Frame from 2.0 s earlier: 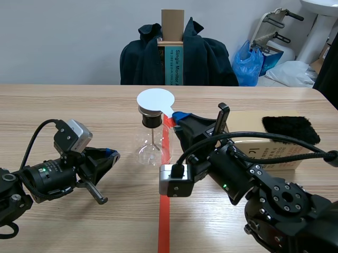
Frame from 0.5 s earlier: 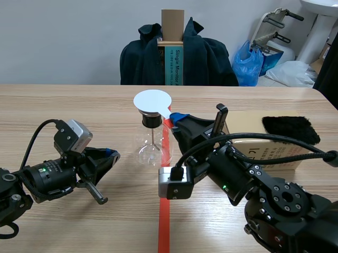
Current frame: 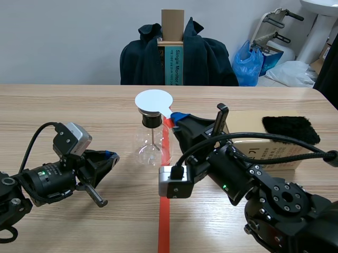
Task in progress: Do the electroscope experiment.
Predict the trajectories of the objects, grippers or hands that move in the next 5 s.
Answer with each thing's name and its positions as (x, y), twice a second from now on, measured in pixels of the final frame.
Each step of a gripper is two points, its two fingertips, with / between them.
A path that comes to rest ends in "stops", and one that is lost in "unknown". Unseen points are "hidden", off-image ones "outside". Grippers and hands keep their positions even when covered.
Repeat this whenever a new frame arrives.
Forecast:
white paddle with red-taped handle: (156, 105) (182, 95) (175, 100) (167, 104) (165, 104) (163, 105) (179, 100) (203, 94) (183, 98) (161, 105) (158, 107)
robot's right gripper: (174, 120)/(174, 119) (194, 111)/(194, 111) (208, 108)/(208, 107) (183, 118)/(183, 117) (171, 124)/(172, 124) (171, 124)/(171, 124) (193, 114)/(193, 113) (213, 109)/(213, 108) (194, 114)/(194, 113) (176, 121)/(177, 120) (174, 122)/(174, 122)

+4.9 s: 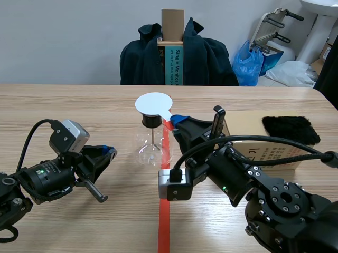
white paddle with red-taped handle: (156, 108) (164, 104) (190, 94) (216, 63) (244, 59) (255, 82) (252, 105) (252, 123) (253, 128) stops
robot's left gripper: (112, 150)/(112, 150) (112, 150)/(112, 150) (112, 150)/(112, 150) (112, 150)/(112, 150) (112, 150)/(112, 150) (103, 154)/(103, 154) (43, 132)/(75, 180) (30, 162)/(60, 224) (30, 160)/(61, 221) stops
robot's right gripper: (174, 122)/(174, 122) (181, 119)/(181, 118) (206, 108)/(207, 107) (224, 91)/(224, 91) (260, 54)/(260, 53) (272, 134)/(273, 133) (261, 133)/(261, 132) (261, 139)/(262, 137) (259, 155)/(275, 128) (273, 180)/(291, 151) (318, 99)/outside

